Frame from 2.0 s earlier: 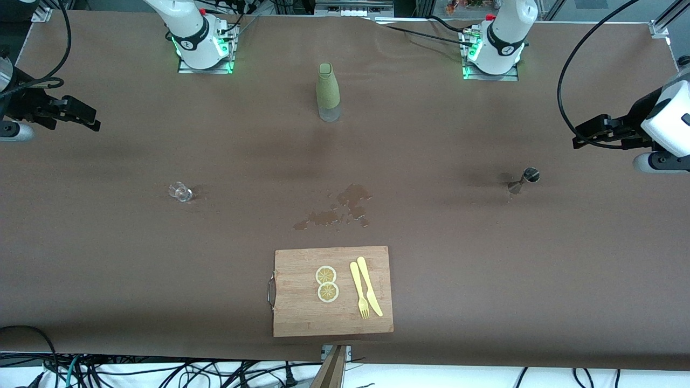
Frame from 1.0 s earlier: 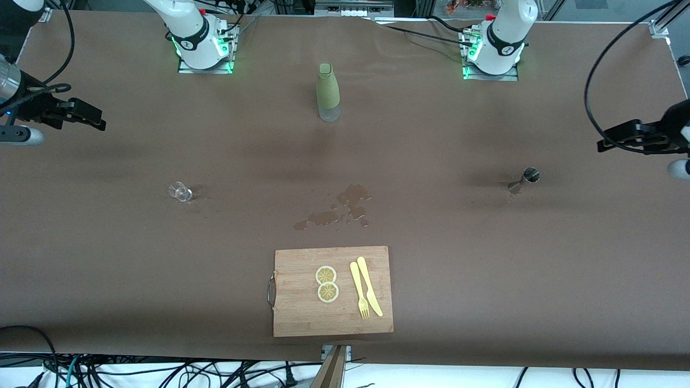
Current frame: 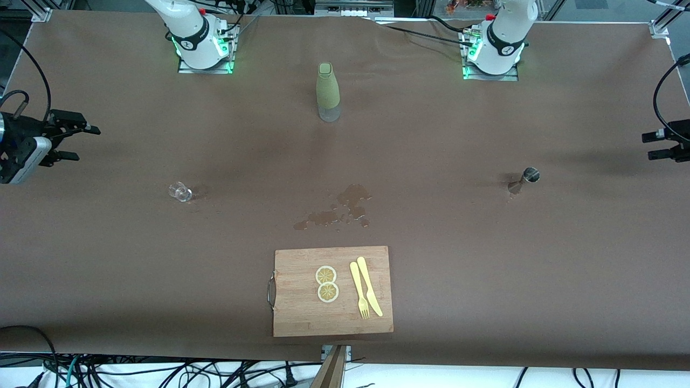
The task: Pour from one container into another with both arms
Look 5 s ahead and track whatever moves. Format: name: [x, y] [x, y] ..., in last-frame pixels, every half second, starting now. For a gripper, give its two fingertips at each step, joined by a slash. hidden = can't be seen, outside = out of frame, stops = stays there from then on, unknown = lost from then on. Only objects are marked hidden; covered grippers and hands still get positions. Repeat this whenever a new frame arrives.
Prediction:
small clear glass: [181, 193] [181, 193] [181, 193] [181, 193] [182, 194] [184, 197] [185, 200] [198, 210] [220, 214] [249, 218] [286, 218]
metal jigger: [524, 180] [524, 180] [524, 180] [524, 180] [524, 180] [524, 180] [524, 180] [524, 181] [521, 183] [497, 195] [441, 209]
robot's left gripper: [641, 139]/[647, 155] [609, 137]/[606, 166] [577, 150]/[575, 179] [550, 166]/[551, 194] [535, 171]/[535, 198] [524, 172]/[524, 199] [521, 172]/[520, 193] [518, 177]/[518, 187] [514, 180]/[514, 186] [497, 194]/[497, 200] [434, 208]/[433, 214]
robot's right gripper: [78, 157]/[98, 133] [109, 188]/[117, 158] [144, 208]/[149, 179] [169, 212]/[173, 185] [189, 210]/[193, 184] [197, 205]/[198, 193] [200, 204]/[200, 200] [216, 212]/[216, 208] [240, 215]/[240, 210] [266, 215]/[266, 211] [305, 221]/[304, 216]

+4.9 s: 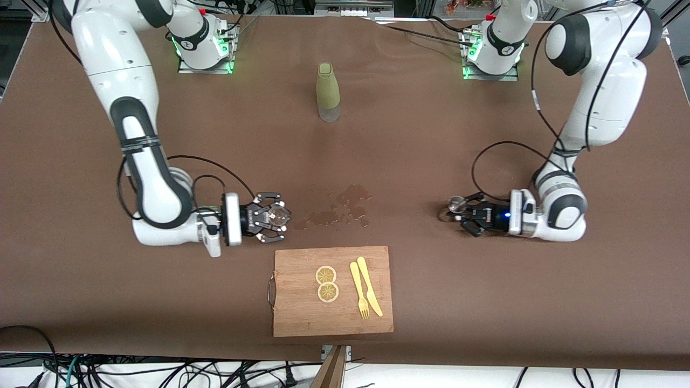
small clear glass: [278, 218] [319, 219] [337, 216] [347, 207] stops
metal jigger: [452, 209] [399, 209] [369, 208] [354, 207] stops
robot's left gripper: [447, 207]/[447, 213] [391, 207]/[390, 214] [366, 202]/[365, 209] [351, 202]/[350, 208] stops
robot's right gripper: [295, 218]/[295, 213] [337, 228]/[338, 223] [350, 223]/[351, 218] [353, 219]/[353, 214] [351, 219]/[351, 215] [347, 219]/[347, 214] [343, 219]/[342, 214] [341, 217]/[341, 213] [344, 215]/[343, 211] stops

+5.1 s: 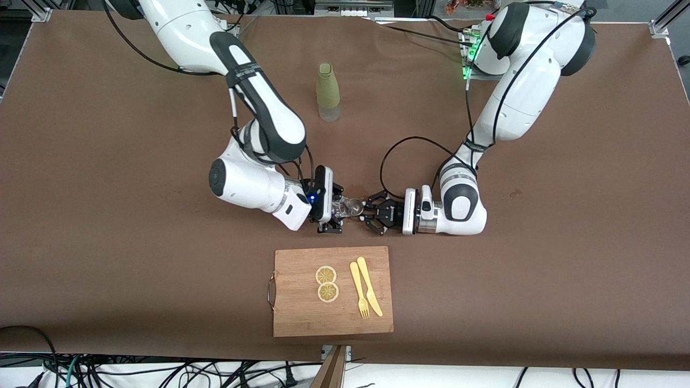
small clear glass: [345, 207] [292, 212] [236, 210] [179, 208] [177, 205] [179, 203] stops
metal jigger: [356, 210] [393, 214] [452, 207] [513, 199] [520, 193] [525, 188] stops
robot's left gripper: [352, 208]/[351, 214] [389, 213]/[388, 219] [456, 205]/[455, 212] [508, 197]/[507, 203] [524, 189]/[524, 195] [519, 187]/[519, 192] [526, 187]/[526, 206] [552, 188]/[547, 215] [559, 192]/[562, 210] [551, 186]/[569, 197] [592, 169]/[623, 189]
robot's right gripper: [349, 217]/[349, 213] [310, 216]/[309, 211] [230, 214]/[229, 209] [197, 211]/[197, 207] [194, 208]/[194, 204] [196, 207]/[196, 201] [194, 213]/[196, 192] [179, 217]/[183, 191] [144, 205]/[147, 177] [111, 194]/[112, 164] [105, 187]/[107, 158]

